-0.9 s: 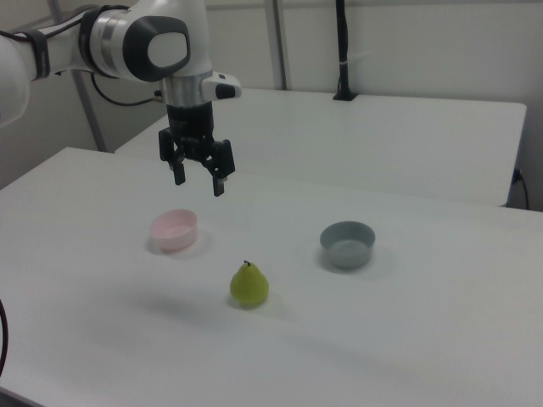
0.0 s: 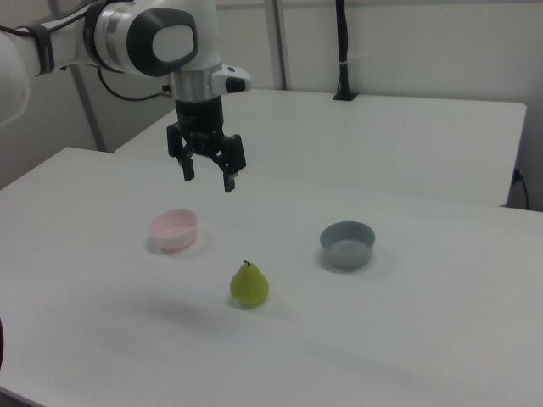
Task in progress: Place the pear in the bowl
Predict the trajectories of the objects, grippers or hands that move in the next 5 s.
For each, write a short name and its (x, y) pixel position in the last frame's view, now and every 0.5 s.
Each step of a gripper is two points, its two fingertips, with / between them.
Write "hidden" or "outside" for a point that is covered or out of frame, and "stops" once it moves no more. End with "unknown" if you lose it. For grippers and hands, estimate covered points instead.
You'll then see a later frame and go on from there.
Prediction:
green pear: (249, 286) (249, 286) (250, 285) (252, 283) (251, 277) (224, 222) (204, 198) (194, 208) (183, 219) (178, 224) (178, 224)
gripper: (230, 190)/(193, 180) (251, 227)/(212, 219) (270, 270)/(232, 264) (272, 291)/(236, 286) (271, 282)/(239, 278) (263, 228)/(229, 224) (187, 192)/(162, 187) (186, 215)/(163, 209) (187, 225)/(161, 219) (192, 182)/(163, 173) (235, 202)/(201, 195)

